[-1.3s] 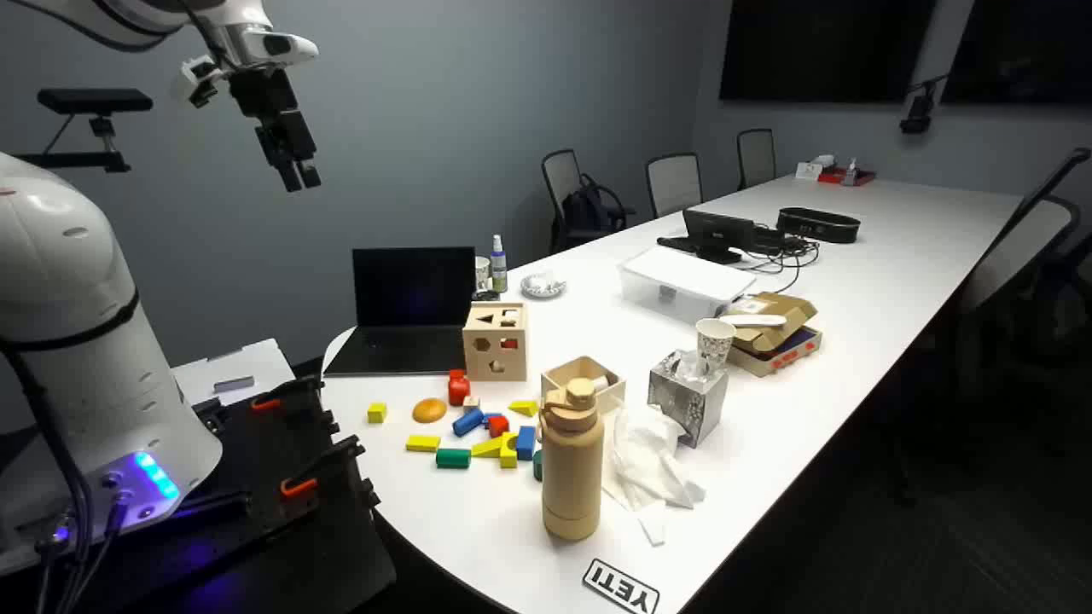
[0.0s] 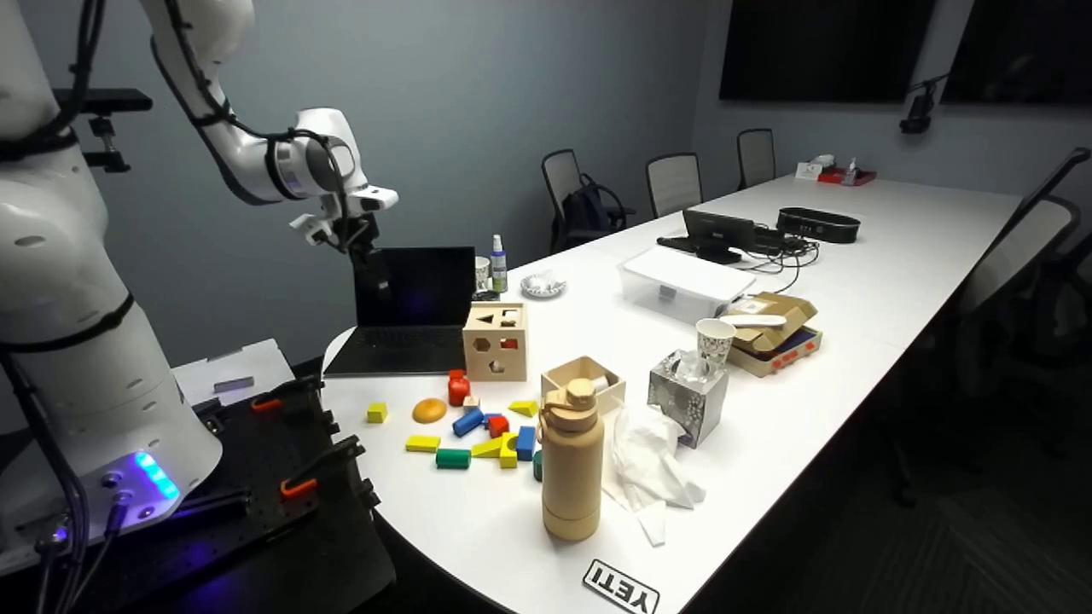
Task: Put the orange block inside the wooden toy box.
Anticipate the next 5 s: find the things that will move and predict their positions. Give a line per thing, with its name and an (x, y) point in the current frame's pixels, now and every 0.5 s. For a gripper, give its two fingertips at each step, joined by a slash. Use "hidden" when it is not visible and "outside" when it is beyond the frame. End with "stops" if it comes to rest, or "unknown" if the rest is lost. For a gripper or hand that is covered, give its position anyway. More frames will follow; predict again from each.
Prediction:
small orange block: (457, 377) (457, 377) (457, 377) (457, 377) (457, 377) (457, 377) (457, 377) (457, 376) (456, 375) (444, 367) (443, 341)
gripper: (387, 296)/(371, 285) (419, 329)/(407, 317) (437, 362)/(430, 348) (430, 371)/(427, 359) (432, 376)/(432, 363) (448, 379)/(450, 363) (453, 380)/(455, 363) (457, 378)/(458, 366) (459, 377)/(459, 370) (449, 375)/(448, 368) (433, 337)/(431, 331)

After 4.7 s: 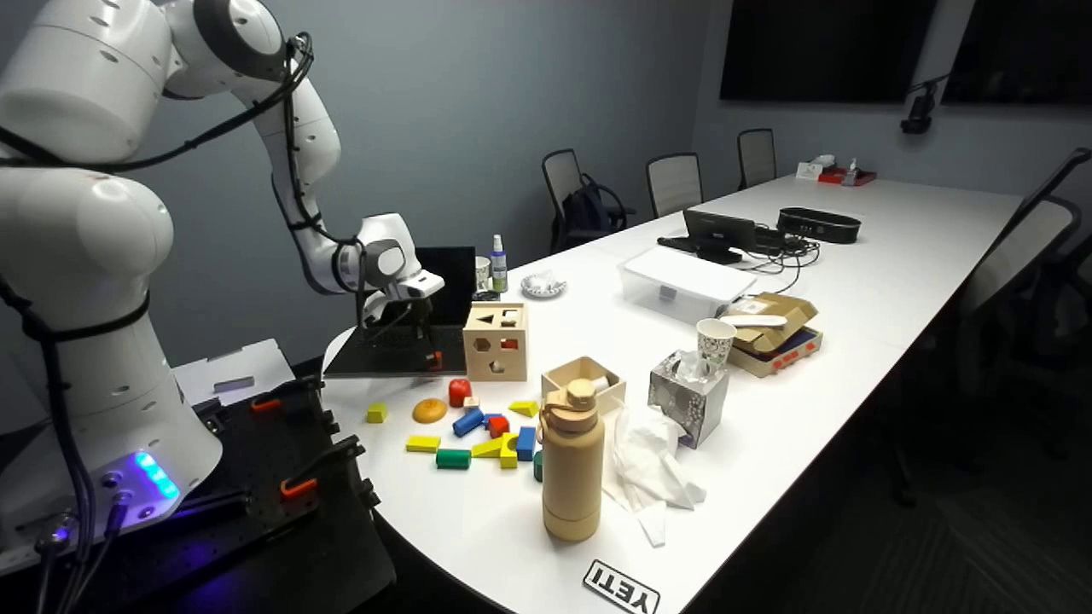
small orange block: (435, 360) (451, 325) (466, 290) (480, 280) (493, 285) (499, 292) (503, 299) (507, 307) (507, 307) (508, 314) (508, 363)
gripper: (437, 364)/(436, 357) (440, 309)/(438, 305) (468, 280)/(465, 276) (482, 279)/(478, 273) (496, 286)/(492, 280) (509, 300)/(505, 294) (511, 306)/(507, 299) (510, 310)/(507, 303) stops

